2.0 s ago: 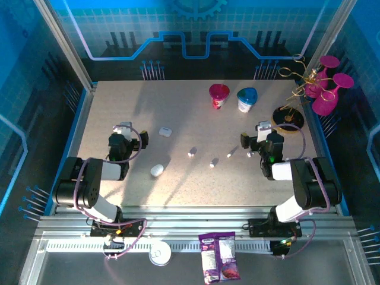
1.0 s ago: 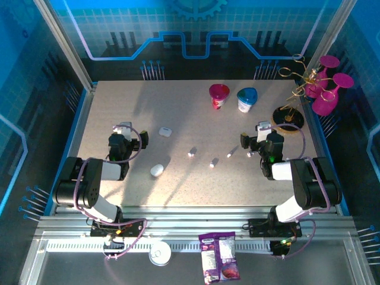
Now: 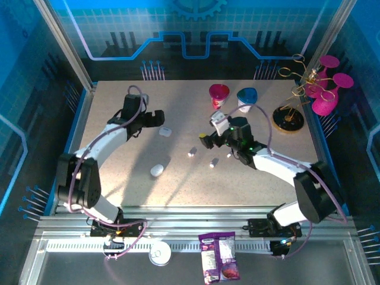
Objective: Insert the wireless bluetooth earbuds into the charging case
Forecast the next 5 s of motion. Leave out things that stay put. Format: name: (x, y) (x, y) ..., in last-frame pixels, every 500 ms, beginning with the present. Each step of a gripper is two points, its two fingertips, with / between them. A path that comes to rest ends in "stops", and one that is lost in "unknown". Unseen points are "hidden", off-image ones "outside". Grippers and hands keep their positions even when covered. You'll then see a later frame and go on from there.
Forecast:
white earbud charging case: (165, 132) (165, 132) (166, 132) (169, 134) (175, 137) (177, 137) (177, 137) (179, 138) (181, 140) (184, 135) (183, 130)
robot's left gripper: (140, 118)/(160, 116) (155, 130)/(174, 130) (157, 131)/(173, 132) (166, 134)/(178, 137) (168, 138)/(185, 139) (142, 133)/(159, 128) (134, 138)/(151, 131) (135, 139)/(152, 131) (136, 139)/(153, 132) (154, 137)/(169, 132) (174, 133)/(182, 135)
robot's right gripper: (202, 134)/(218, 120) (190, 143)/(204, 128) (190, 144)/(204, 130) (190, 145)/(203, 131) (192, 145)/(206, 133) (180, 136)/(194, 125) (175, 142)/(184, 133) (175, 142)/(184, 134) (178, 141)/(183, 136) (185, 139)/(189, 133) (185, 133)/(188, 126)

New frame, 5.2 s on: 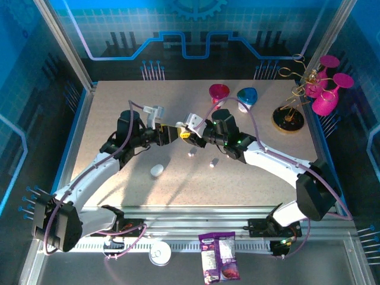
white earbud charging case: (182, 128) (182, 127) (182, 126) (184, 130) (189, 133) (189, 133) (188, 134) (188, 135) stops
robot's left gripper: (175, 129)/(181, 130) (177, 128)/(181, 129) (180, 129)/(183, 130) (182, 133)/(183, 135) (188, 133)/(188, 136) (188, 134)/(189, 137) (188, 132)/(189, 141) (188, 135)/(189, 141) (188, 136)/(189, 141) stops
robot's right gripper: (183, 134)/(186, 126) (183, 133)/(186, 126) (182, 132)/(186, 125) (190, 136)/(195, 121) (201, 132)/(202, 120) (193, 135)/(192, 130) (193, 136)/(193, 133) (191, 137)/(192, 134) (191, 138)/(192, 135) (191, 139)/(191, 136) (190, 142)/(191, 132)

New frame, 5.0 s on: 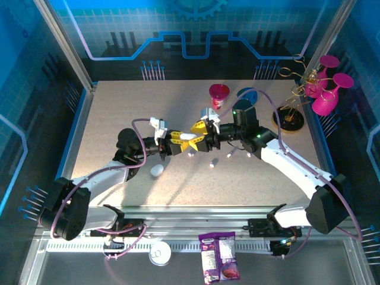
white earbud charging case: (188, 138) (187, 139) (186, 141) (190, 137) (197, 129) (198, 128) (200, 126) (202, 132) (205, 139) (203, 151) (202, 155)
robot's left gripper: (189, 138)/(189, 142) (189, 139)/(189, 143) (188, 139)/(188, 143) (186, 132)/(187, 136) (195, 128)/(198, 131) (197, 123)/(200, 126) (199, 122)/(202, 127) (189, 129)/(200, 146) (193, 138)/(199, 158) (200, 152)/(200, 163) (200, 155)/(200, 159)
robot's right gripper: (190, 142)/(191, 132) (191, 139)/(194, 127) (192, 137)/(196, 125) (196, 125)/(205, 116) (198, 121)/(205, 125) (199, 121)/(205, 126) (202, 121)/(204, 123) (208, 116)/(210, 117) (209, 133)/(210, 131) (202, 150)/(202, 147) (200, 155)/(200, 153)

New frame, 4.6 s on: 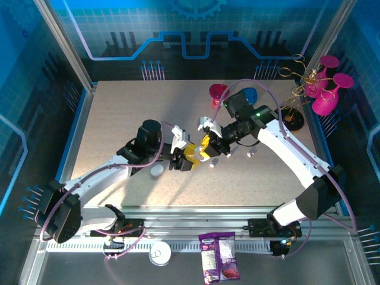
white earbud charging case: (202, 154) (202, 156) (201, 146) (200, 142) (199, 140) (197, 145) (197, 145) (198, 144) stops
robot's left gripper: (200, 153)/(200, 163) (200, 157)/(200, 158) (198, 147)/(198, 149) (198, 141)/(198, 143) (197, 139)/(198, 143) (197, 141)/(198, 147) (197, 146)/(197, 148) stops
robot's right gripper: (201, 153)/(201, 150) (200, 156)/(200, 153) (205, 146)/(206, 138) (205, 141)/(205, 134) (204, 140)/(204, 139) (201, 144)/(201, 144) (202, 145)/(202, 145) (201, 143)/(203, 132) (204, 140)/(209, 122) (201, 142)/(207, 124) (205, 135)/(213, 119)

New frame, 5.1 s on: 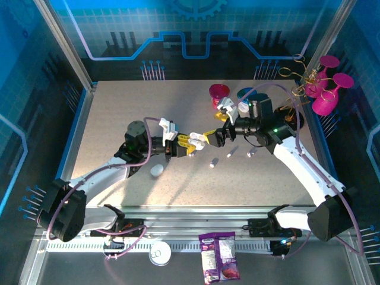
white wireless earbud: (250, 154) (250, 154) (250, 154) (250, 154) (250, 155) (250, 156) (249, 156) (250, 157) (251, 156) (248, 150) (246, 147)
robot's right gripper: (205, 134)/(215, 118) (228, 120)/(243, 116) (235, 143)/(251, 145) (239, 145)/(254, 149) (238, 155)/(252, 158) (245, 148)/(255, 151) (246, 154)/(254, 156) (248, 155)/(254, 156) (249, 155)/(254, 156) (247, 151)/(252, 152) (237, 133)/(242, 134)

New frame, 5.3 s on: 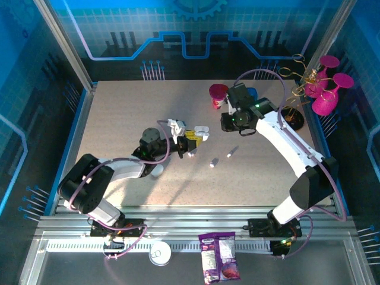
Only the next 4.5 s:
robot's left gripper: (200, 136)/(201, 138) (202, 131)/(204, 132) (204, 130)/(205, 131) (205, 131)/(206, 133) (205, 131)/(206, 132) (205, 131)/(206, 132) (205, 130)/(206, 131) (204, 128)/(205, 130) (198, 130)/(199, 132) (199, 133)/(200, 136)
robot's right gripper: (225, 126)/(231, 125) (215, 125)/(220, 124) (209, 123)/(215, 122) (209, 122)/(214, 121) (208, 122)/(213, 121) (208, 123)/(213, 122) (207, 125)/(213, 124) (210, 124)/(228, 120) (233, 131)/(248, 135) (217, 147)/(229, 149)

